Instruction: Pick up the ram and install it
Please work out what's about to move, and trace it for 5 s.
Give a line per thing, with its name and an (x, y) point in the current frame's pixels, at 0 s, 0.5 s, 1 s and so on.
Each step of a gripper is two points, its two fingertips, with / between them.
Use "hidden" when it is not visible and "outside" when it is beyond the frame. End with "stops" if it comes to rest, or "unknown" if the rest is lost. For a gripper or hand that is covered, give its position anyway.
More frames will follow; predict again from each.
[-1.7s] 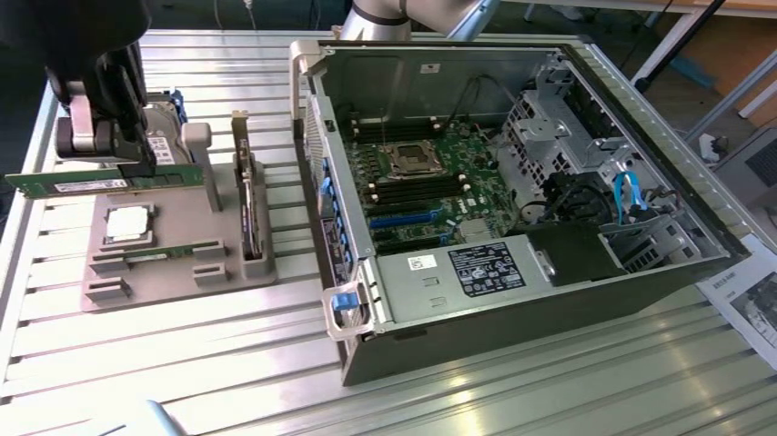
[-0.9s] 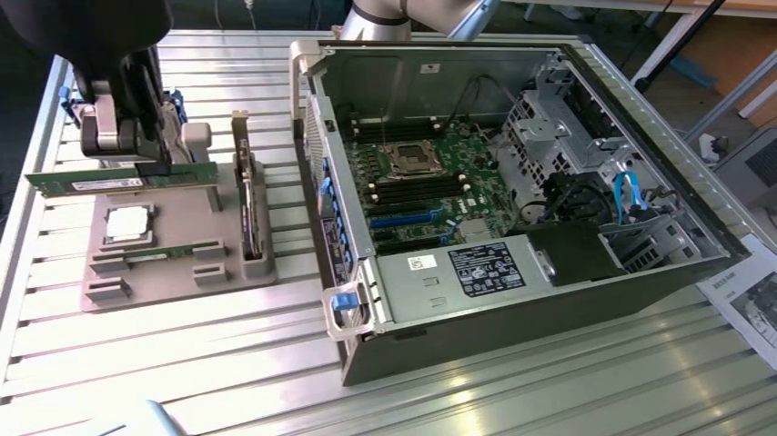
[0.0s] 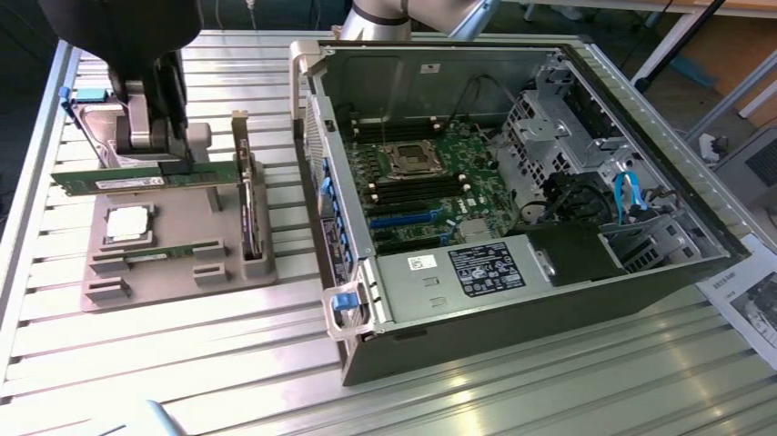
green RAM stick: (146, 178) (158, 177) (170, 177) (181, 177) (196, 176) (210, 175) (226, 175) (243, 174) (262, 174) (279, 174) (290, 173)
black robot gripper: (175, 173)/(178, 166) (187, 172)/(190, 165) (198, 172)/(201, 165) (209, 171)/(212, 164) (224, 171)/(226, 163) (238, 170)/(240, 163) (254, 170)/(256, 162) (271, 170)/(272, 162) (290, 169)/(291, 162) (308, 168)/(308, 161) (321, 168)/(320, 161)

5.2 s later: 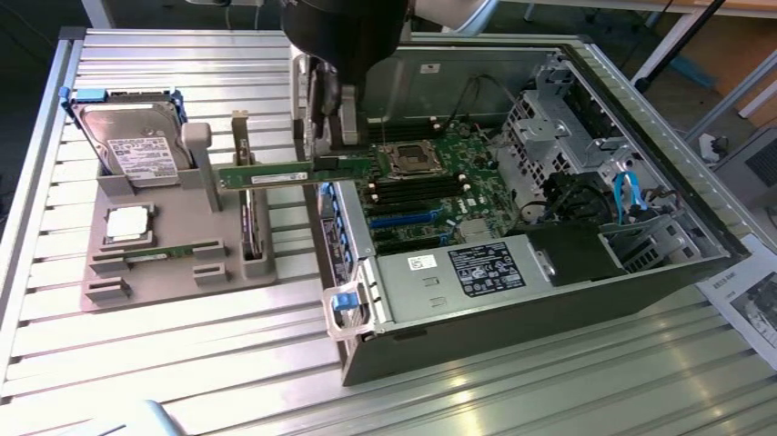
green RAM stick: (295, 173) (312, 173) (330, 173) (347, 173) (364, 174) (380, 174) (395, 175) (410, 176) (421, 177) (433, 177) (444, 178)
black robot gripper: (325, 168)/(324, 161) (342, 168)/(341, 161) (360, 168)/(358, 161) (377, 168)/(374, 161) (392, 169)/(389, 162) (408, 169)/(404, 162) (423, 170)/(419, 163) (438, 172)/(435, 165) (449, 173)/(446, 166) (461, 174)/(457, 167) (472, 175)/(469, 167)

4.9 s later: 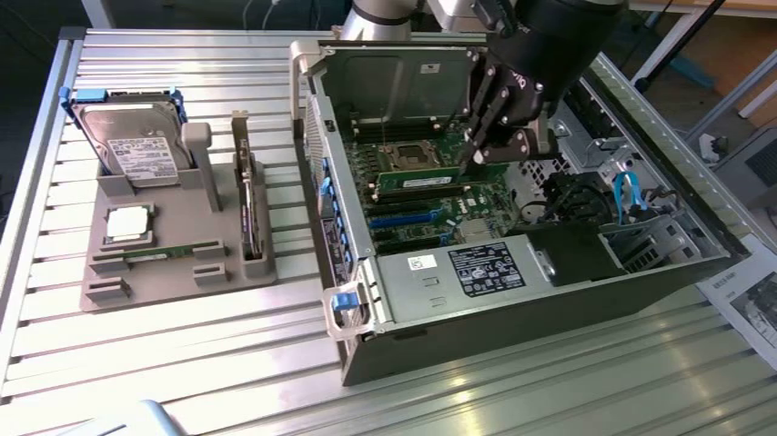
green RAM stick: (442, 178) (454, 179) (465, 180) (473, 180) (475, 180) (471, 180) (469, 179) (469, 178) (467, 176) (465, 170) (461, 161)
black robot gripper: (470, 174)/(466, 167) (481, 175)/(478, 168) (493, 176)/(489, 169) (501, 177)/(497, 170) (503, 177)/(499, 170) (499, 176)/(495, 169) (496, 175)/(493, 168) (496, 175)/(492, 167) (494, 172)/(490, 165) (491, 166)/(488, 159) (487, 157)/(483, 150)

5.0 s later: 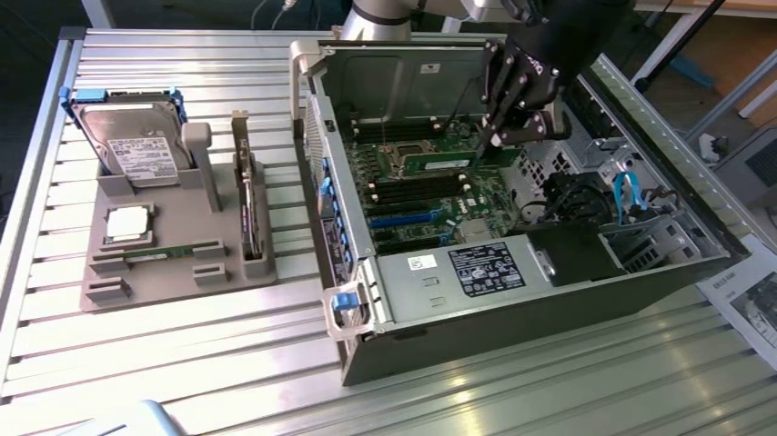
green RAM stick: (461, 161) (457, 153) (453, 146) (451, 140) (448, 135) (446, 129) stops
black robot gripper: (487, 157)/(483, 150) (482, 149)/(479, 142) (478, 142)/(475, 135) (476, 136)/(473, 129) (473, 130)/(470, 124) (470, 125)/(468, 119) stops

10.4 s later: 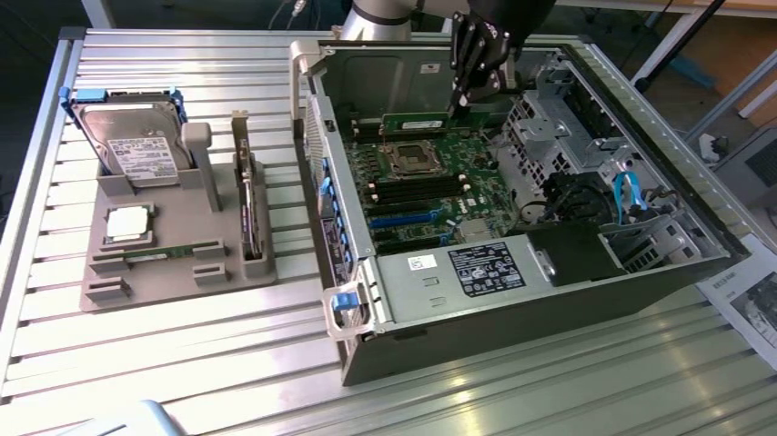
green RAM stick: (435, 122) (433, 119) (432, 117) (431, 116) (431, 115) (431, 115) (435, 114) (441, 114) (449, 114) stops
black robot gripper: (458, 117)/(455, 111) (457, 114)/(455, 108) (456, 112)/(454, 106) (455, 111)/(453, 105) (454, 110)/(452, 104) (454, 110)/(452, 104) (458, 110)/(456, 104) (464, 109)/(461, 103) (472, 109)/(469, 103) stops

